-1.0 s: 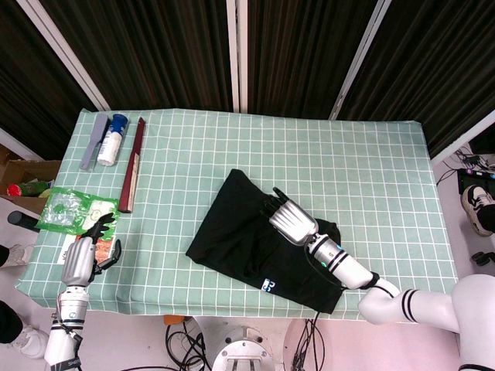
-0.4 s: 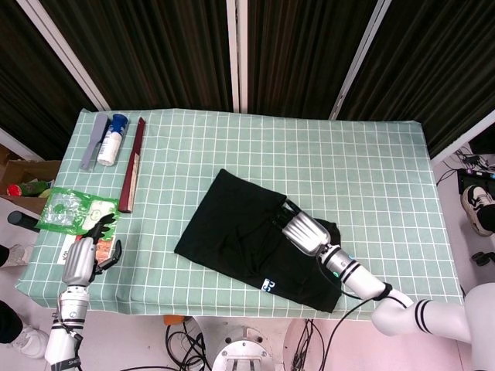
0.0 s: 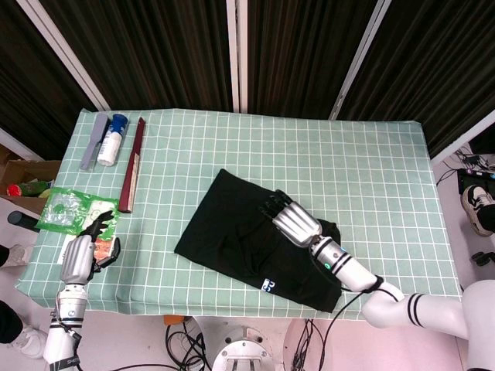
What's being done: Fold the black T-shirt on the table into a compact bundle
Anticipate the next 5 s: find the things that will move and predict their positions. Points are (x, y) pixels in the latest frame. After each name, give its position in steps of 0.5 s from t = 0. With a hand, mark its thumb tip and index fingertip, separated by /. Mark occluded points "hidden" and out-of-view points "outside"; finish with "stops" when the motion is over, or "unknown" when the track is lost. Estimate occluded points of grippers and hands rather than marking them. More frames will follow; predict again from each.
black T-shirt: (258, 241) (258, 241) (258, 241) (258, 241) (258, 241) (258, 241) (266, 242) (285, 237) (263, 235) (257, 235) (257, 235)
left robot hand: (117, 238)/(113, 217) (111, 243)/(106, 221) (115, 242)/(111, 221) (119, 240)/(115, 218) (120, 241)/(116, 219) (121, 241)/(117, 219) (120, 239)/(116, 216) (120, 237)/(115, 215) (114, 240)/(108, 217) (111, 243)/(107, 222) (109, 247)/(104, 224)
right robot hand: (265, 217)/(259, 208) (224, 234)/(214, 222) (272, 258)/(268, 250) (315, 257)/(306, 244) (332, 269)/(322, 251) (332, 268)/(323, 252) (332, 257)/(327, 246) (345, 229)/(340, 216) (277, 227)/(268, 218) (228, 234)/(220, 226) (226, 241)/(207, 224)

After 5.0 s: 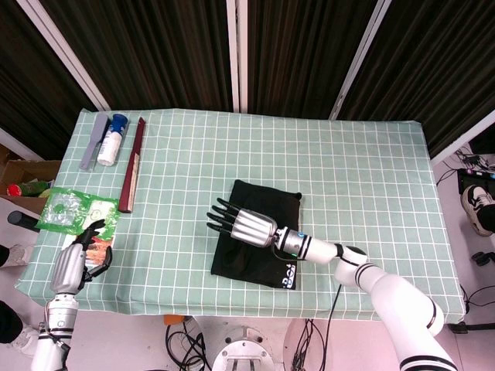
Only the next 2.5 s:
left robot hand: (109, 247)/(104, 224) (109, 244)/(104, 221) (113, 245)/(108, 222) (109, 244)/(104, 221) (107, 246)/(101, 223) (78, 247)/(70, 216)
right robot hand: (226, 241)/(207, 224) (255, 240)/(238, 220) (273, 264)/(254, 247) (283, 250)/(261, 231) (290, 226)/(273, 207) (336, 221)/(323, 188)

